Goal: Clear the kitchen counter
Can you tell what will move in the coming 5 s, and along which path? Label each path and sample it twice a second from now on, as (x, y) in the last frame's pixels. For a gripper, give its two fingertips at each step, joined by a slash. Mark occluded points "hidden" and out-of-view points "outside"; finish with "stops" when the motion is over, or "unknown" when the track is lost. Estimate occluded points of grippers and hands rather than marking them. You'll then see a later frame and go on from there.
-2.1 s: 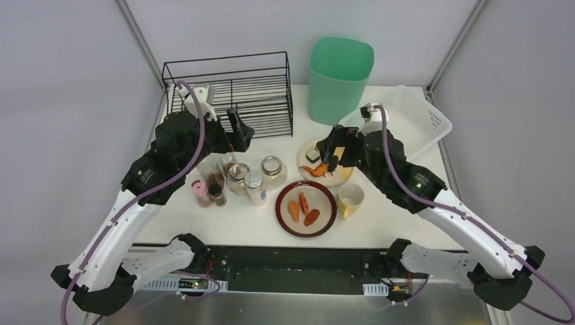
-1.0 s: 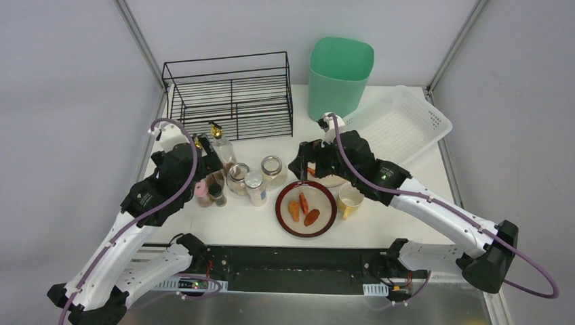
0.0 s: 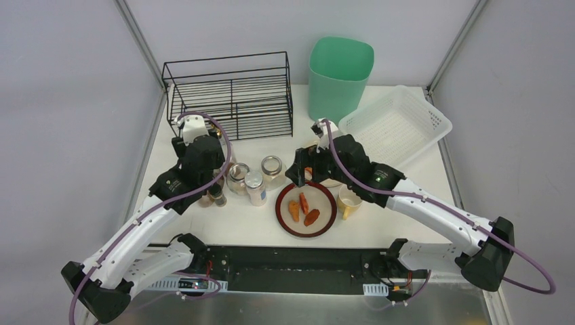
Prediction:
glass bottle with dark brown sauce: (208, 165) (208, 165) (208, 165) (208, 165) hidden hidden hidden hidden (219, 39) (226, 39) (233, 44)
robot's left gripper: (192, 148)/(211, 144) (189, 147)/(205, 143) (192, 146)/(202, 144) (188, 146)/(197, 143) (173, 120)/(183, 117) (166, 74)/(177, 72) (172, 36)/(182, 35) (184, 2)/(195, 1) outside outside (211, 8)/(219, 6)
robot's right gripper: (286, 173)/(308, 163) (283, 177)/(304, 167) (283, 178)/(303, 168) (282, 179)/(303, 169) (282, 180)/(302, 169) (279, 182)/(299, 172) stops

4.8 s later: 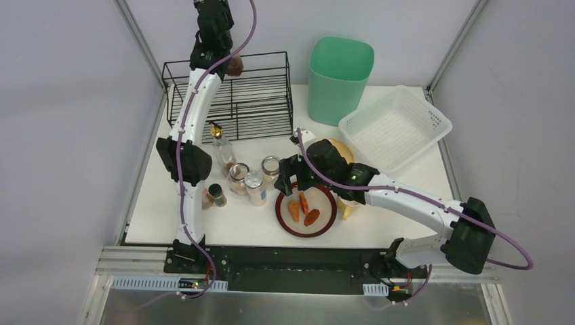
glass bottle with dark brown sauce: (229, 40) (238, 49) (258, 54) (265, 55) stops
robot's left gripper: (209, 3)/(218, 2) (221, 15)/(229, 13) (250, 22)/(258, 21) (256, 23)/(266, 23) (251, 25)/(274, 24) (233, 20)/(264, 19) (209, 72)/(242, 68) (210, 127)/(240, 125) (210, 148)/(239, 149) (207, 164)/(234, 166) (211, 174)/(237, 176)
robot's right gripper: (275, 185)/(295, 174) (275, 185)/(295, 174) (284, 184)/(305, 174) (287, 185)/(308, 176) (288, 185)/(310, 176) (289, 186)/(311, 178) (293, 190)/(315, 182) (295, 194)/(317, 186) (298, 198)/(321, 189) stops

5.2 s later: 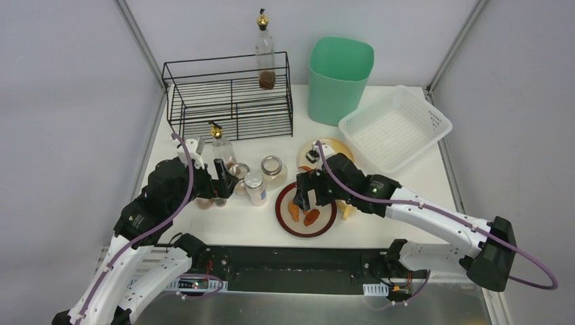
glass bottle with light brown sauce: (224, 153) (224, 153) (224, 153) (224, 153) (224, 153) (224, 152) (225, 152) (223, 148) (218, 133) (226, 98) (233, 65)
robot's left gripper: (212, 175)/(238, 177) (211, 180)/(237, 182) (203, 176)/(229, 176) (202, 154)/(225, 152) (209, 137)/(227, 136) (212, 129)/(227, 129) (215, 128)/(224, 128) (214, 127)/(223, 127) (206, 102)/(216, 102) (217, 53)/(228, 53) (223, 21)/(233, 22)

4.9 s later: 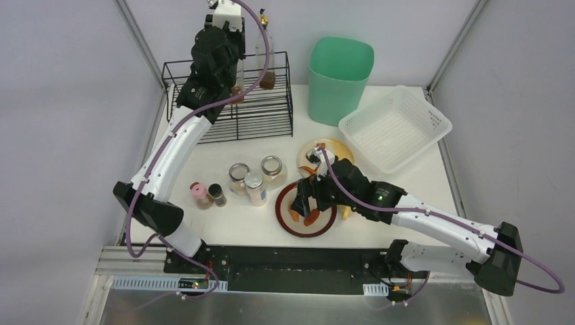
glass bottle with light brown sauce: (234, 70) (233, 45) (236, 35) (234, 37) (230, 36) (227, 36) (223, 41) (229, 52) (236, 60) (243, 58) (247, 57)
robot's left gripper: (224, 28)/(234, 29) outside outside outside outside outside outside (215, 17)/(223, 16) (224, 20)/(232, 19) (242, 23)/(250, 24) (239, 24)/(247, 25)

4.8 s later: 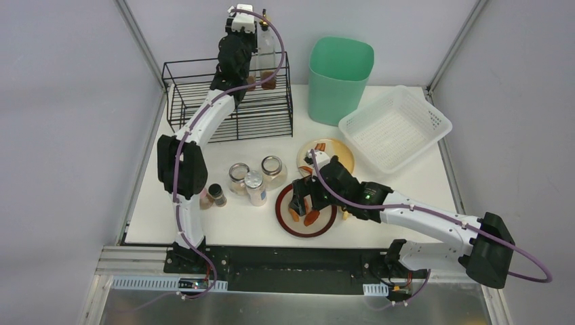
robot's left gripper: (241, 23)/(249, 24) (228, 16)/(246, 17) (206, 13)/(237, 10) (190, 50)/(222, 41) (226, 127)/(254, 124) (243, 176)/(270, 179) (239, 185)/(264, 188) (242, 184)/(261, 185) (244, 182)/(264, 183) (246, 179)/(266, 181) (248, 178)/(264, 179)
robot's right gripper: (290, 205)/(311, 194) (290, 205)/(311, 194) (290, 204)/(312, 194) (295, 202)/(317, 192) (300, 199)/(324, 190) (306, 200)/(329, 191) (307, 202)/(331, 193) stops

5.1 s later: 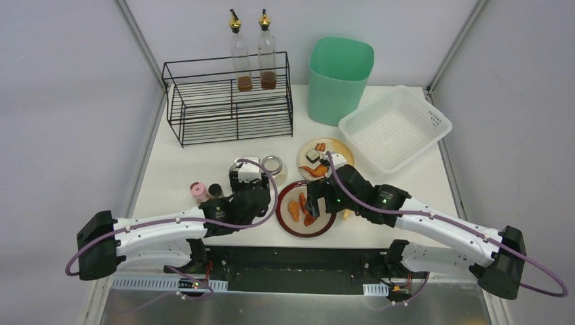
white shaker with blue label: hidden (262, 182) (269, 160) (253, 127) (233, 94) (214, 61) hidden hidden hidden hidden hidden
robot's left gripper: (248, 178)/(264, 180) (249, 175)/(265, 177) (254, 151)/(272, 155) (244, 115)/(262, 117) (219, 80)/(236, 78) (197, 49)/(215, 45) (197, 38)/(214, 34) (198, 38)/(214, 33) (198, 43)/(213, 38) (198, 53)/(214, 49) (199, 54)/(215, 50)

